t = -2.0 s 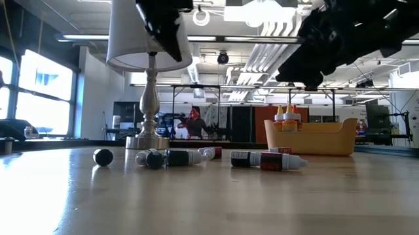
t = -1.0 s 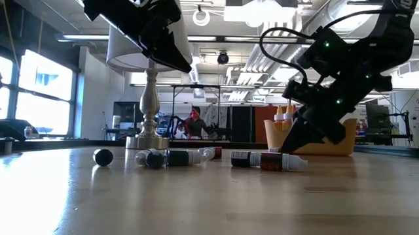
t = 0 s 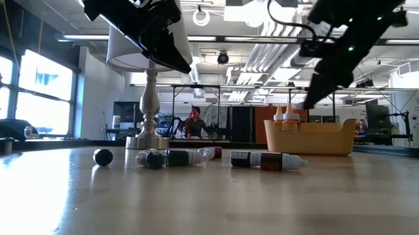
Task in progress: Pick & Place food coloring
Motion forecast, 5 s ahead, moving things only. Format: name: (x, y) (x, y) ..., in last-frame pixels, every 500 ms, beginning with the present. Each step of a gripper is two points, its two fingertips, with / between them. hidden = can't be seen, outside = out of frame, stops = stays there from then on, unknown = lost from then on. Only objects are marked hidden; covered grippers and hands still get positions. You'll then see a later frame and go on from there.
small red dropper bottle: (283, 162) (283, 162) (283, 162) (283, 162) (282, 162) (277, 161) (272, 160) (286, 138) (328, 85) (329, 99) (324, 123)
robot's right gripper: (305, 107)/(305, 106) (321, 117)/(324, 115) (266, 79)/(265, 84) (257, 113)/(256, 117) (288, 136)/(286, 132) (287, 167)/(285, 162) (273, 163)/(273, 160) (269, 133)/(269, 132) (330, 86)/(332, 85) (332, 99)/(336, 97) (327, 123)/(331, 121)

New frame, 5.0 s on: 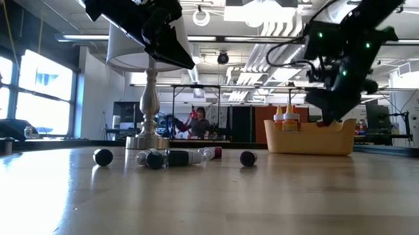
small red dropper bottle: (324, 123) (310, 119) hidden hidden hidden hidden hidden hidden hidden hidden hidden
robot's right gripper: (327, 123)/(331, 121) (312, 121)/(315, 119) (308, 125)/(315, 122) (266, 86)/(268, 91) (261, 82)/(259, 90) (249, 75)/(241, 86) (248, 68)/(239, 80) (233, 44)/(219, 59) (234, 127)/(224, 129) (245, 127)/(236, 130) (256, 150)/(243, 148)

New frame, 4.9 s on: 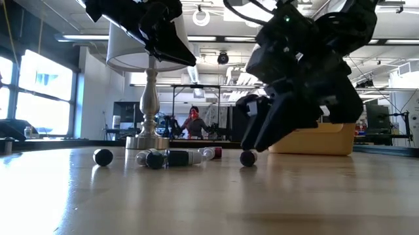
small black dropper bottle: (248, 159) (249, 157) (248, 157) (274, 111) (310, 116) hidden hidden hidden hidden hidden hidden
yellow plastic basket: (310, 138) (310, 138) (310, 138) (310, 138) (310, 138) (310, 138) (310, 138) (306, 138) (303, 138) stops
robot's left gripper: (195, 64)/(195, 62) (195, 64)/(195, 62) (195, 65)/(195, 62) (194, 65)/(195, 63) (195, 65)/(195, 62) (196, 64)/(196, 61) (198, 69)/(199, 67) (198, 69)/(199, 67) (197, 70)/(199, 68) (197, 70)/(199, 68) (196, 82)/(195, 80)
robot's right gripper: (255, 145)/(243, 144) (253, 166)/(241, 163) (243, 162)/(237, 161) (259, 112)/(257, 113) (308, 118)/(311, 118) (304, 121)/(309, 121) (295, 121)/(297, 122) (289, 140)/(289, 140) (279, 146)/(279, 146) (284, 120)/(284, 120) (282, 71)/(282, 71)

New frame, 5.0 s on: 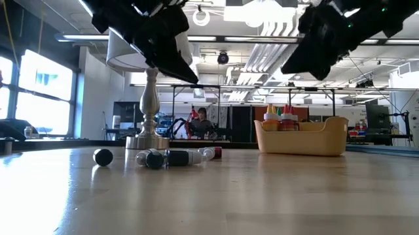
small crimson dropper bottle: (211, 153) (211, 153) (209, 153) (207, 153) (204, 152) (203, 151) (264, 93) (309, 94) (304, 109) hidden hidden
small dark purple dropper bottle: (206, 154) (206, 154) (213, 154) (218, 154) stops
robot's left gripper: (196, 82)/(195, 80) (209, 120)/(207, 119) (211, 145)/(209, 146) (210, 146)/(208, 148) (210, 157)/(207, 159) (212, 157)/(212, 158) (263, 98)/(264, 97) (309, 100)/(312, 101) (302, 111)/(306, 112) (304, 106)/(312, 106) (273, 42)/(278, 39)
robot's right gripper: (282, 71)/(282, 71) (284, 34)/(284, 34) (285, 29)/(285, 29) (285, 29)/(285, 29) (285, 28)/(285, 28) (284, 28)/(284, 28) (297, 24)/(297, 24) (335, 63)/(335, 63) (351, 81)/(351, 81) (336, 63)/(336, 63) (335, 63)/(335, 63)

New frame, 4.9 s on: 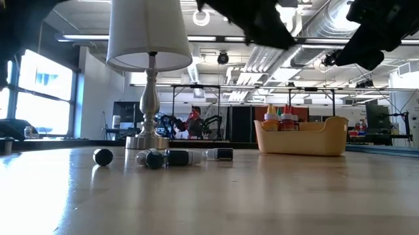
small dark green dropper bottle: (103, 157) (103, 157) (103, 157) (103, 157) (103, 157) (103, 157) (103, 157) (103, 157) (108, 155) (133, 146) (168, 133)
robot's left gripper: (287, 50)/(293, 47) (202, 44)/(202, 40) (150, 72)/(149, 71) (157, 85)/(156, 82) (153, 94)/(152, 91) (144, 88)/(140, 82) (141, 80)/(123, 67) (129, 134)/(106, 132) (118, 158)/(92, 158) (119, 161)/(104, 162) (181, 120)/(180, 121)
robot's right gripper: (336, 63)/(336, 63) (323, 52)/(323, 52) (319, 59)/(319, 59) (310, 52)/(310, 52) (306, 52)/(306, 52) stops

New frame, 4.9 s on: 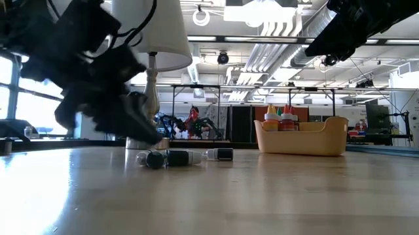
small dark purple dropper bottle: (219, 154) (219, 154) (219, 154) (219, 154) (219, 154) (219, 154) (219, 154) (219, 154) (222, 154) (240, 155) (251, 154)
small dark green dropper bottle: (153, 138) (232, 112) (296, 91) hidden hidden hidden hidden hidden hidden hidden hidden
robot's left gripper: (160, 139)/(156, 141) (252, 59)/(253, 57) (306, 102)/(309, 102) (310, 110)/(314, 111) (306, 105)/(314, 106) (255, 31)/(259, 33) (197, 36)/(195, 31) (181, 62)/(181, 60) (180, 79)/(180, 78) stops
robot's right gripper: (305, 52)/(305, 52) (308, 56)/(308, 56) (350, 98)/(350, 98) (348, 95)/(348, 95) (343, 91)/(343, 91) (321, 70)/(321, 70) (273, 52)/(271, 53) (239, 92)/(237, 93) (209, 143)/(209, 142) (216, 162)/(215, 159) (223, 122)/(224, 123)

